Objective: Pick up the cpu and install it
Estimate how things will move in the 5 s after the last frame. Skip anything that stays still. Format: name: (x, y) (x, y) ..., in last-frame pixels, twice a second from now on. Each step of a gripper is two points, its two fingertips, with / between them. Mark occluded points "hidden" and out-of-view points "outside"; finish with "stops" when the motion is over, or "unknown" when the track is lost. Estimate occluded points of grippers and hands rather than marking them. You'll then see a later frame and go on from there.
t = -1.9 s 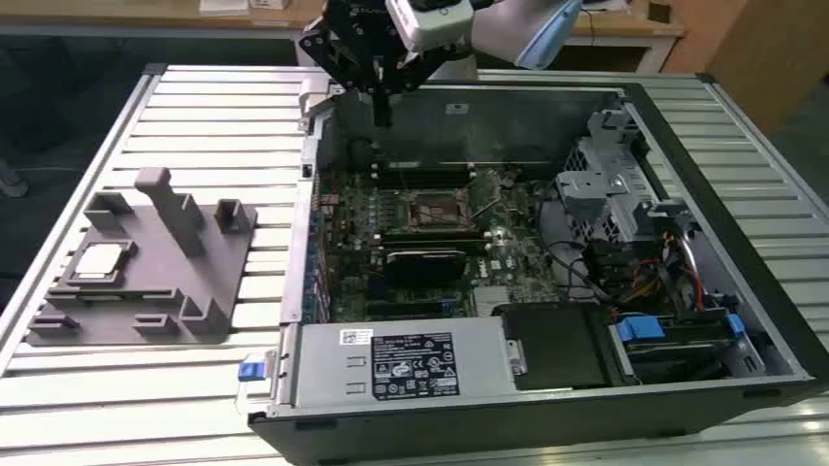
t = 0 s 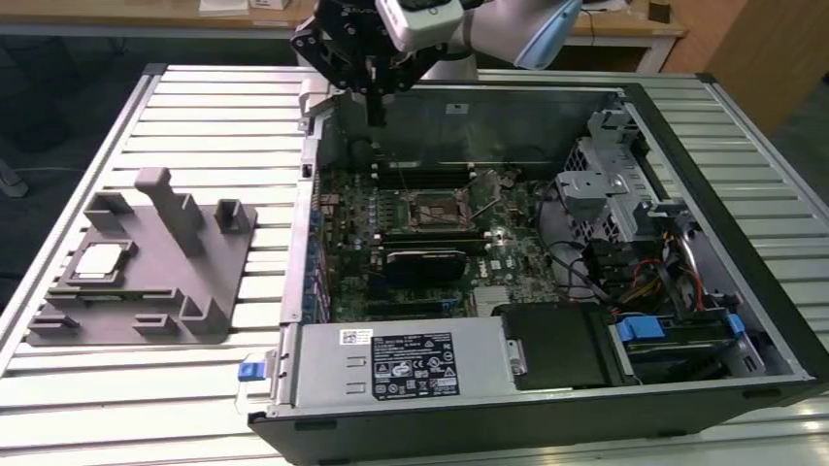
gripper: (376, 122)/(375, 121) (369, 122)/(368, 122) (359, 122)/(359, 121) (348, 122)/(347, 122) (336, 122)/(335, 121) (326, 121)/(325, 121) (316, 121)/(315, 121) (305, 121)/(305, 121) (294, 121)/(293, 121) (283, 121)/(282, 121) (271, 121)/(270, 121)

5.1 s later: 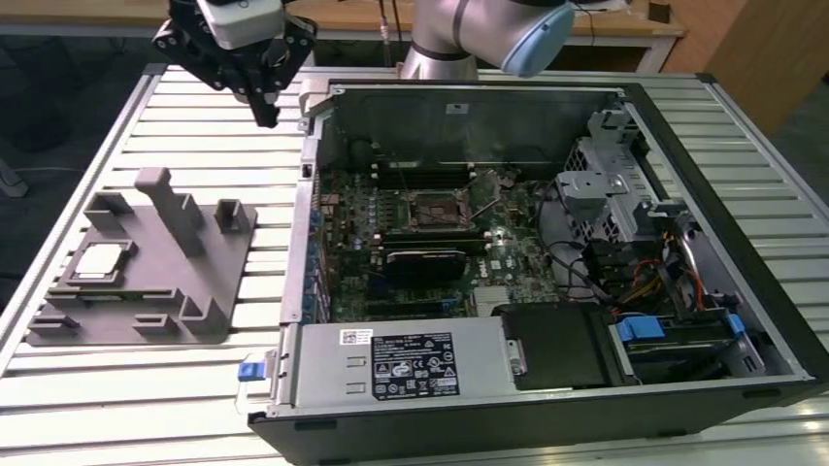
gripper: (268, 121)/(268, 121) (255, 121)/(255, 121) (241, 121)/(240, 121) (227, 121)/(226, 121) (212, 121)/(212, 121) (201, 124)/(200, 124) (193, 129)/(193, 129) (185, 133)/(185, 133) (177, 136)/(176, 136) (168, 138)/(167, 138) (158, 140)/(157, 140)

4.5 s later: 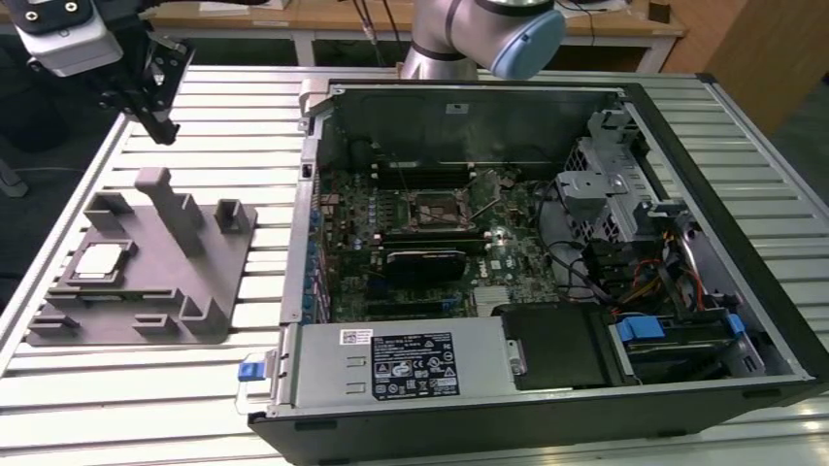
gripper: (168, 138)/(167, 138) (158, 140)/(157, 140) (149, 141)/(148, 141) (141, 143)/(140, 143) (131, 146)/(130, 146) (123, 150)/(123, 150) (116, 155)/(116, 155) (110, 159)/(110, 159) (108, 164)/(108, 164) (106, 168)/(105, 169) (102, 173)/(101, 173)

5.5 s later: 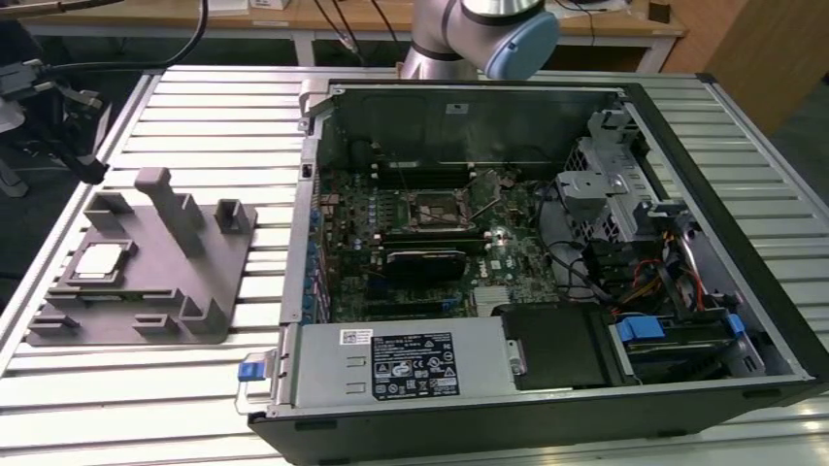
gripper: (98, 177)/(97, 177) (93, 180)/(93, 180) (89, 183)/(88, 183) (84, 186)/(83, 186) (79, 189)/(78, 189) stops

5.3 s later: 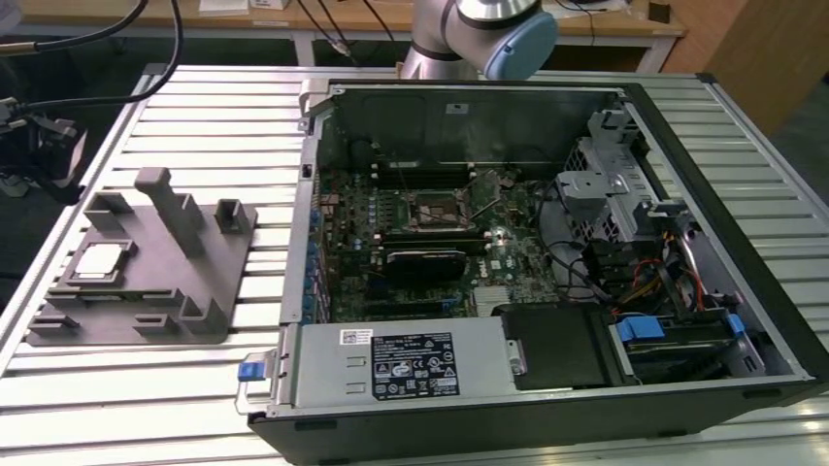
gripper: (74, 197)/(74, 197) (72, 201)/(71, 201) (71, 206)/(70, 206) (70, 209)/(69, 209) (70, 210)/(70, 210) (72, 215)/(72, 215) (74, 222)/(74, 222) (76, 228)/(76, 228) (78, 230)/(78, 230) (80, 233)/(80, 233) (82, 238)/(82, 238)

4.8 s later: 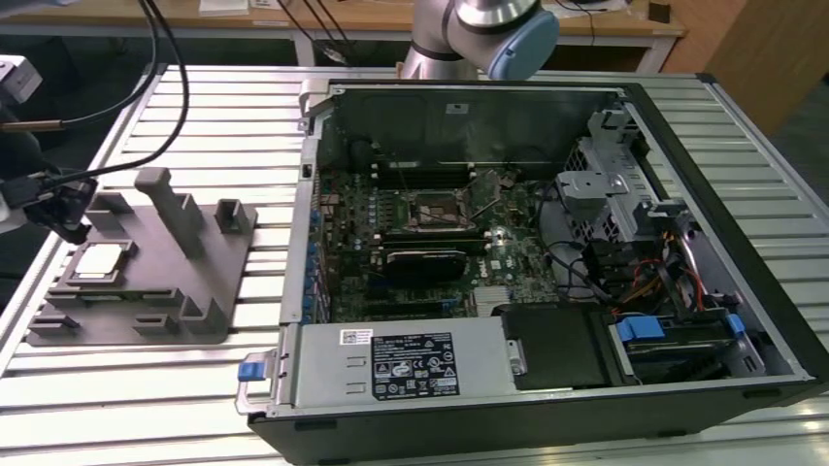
gripper: (81, 236)/(81, 236) (83, 240)/(83, 240) (86, 245)/(86, 244) (90, 249)/(89, 249) (92, 251)/(91, 251) (92, 254)/(92, 254) (94, 256)/(94, 256) (94, 256)/(94, 256) (96, 256)/(92, 256) (104, 256)/(83, 256) (111, 256)/(75, 255)

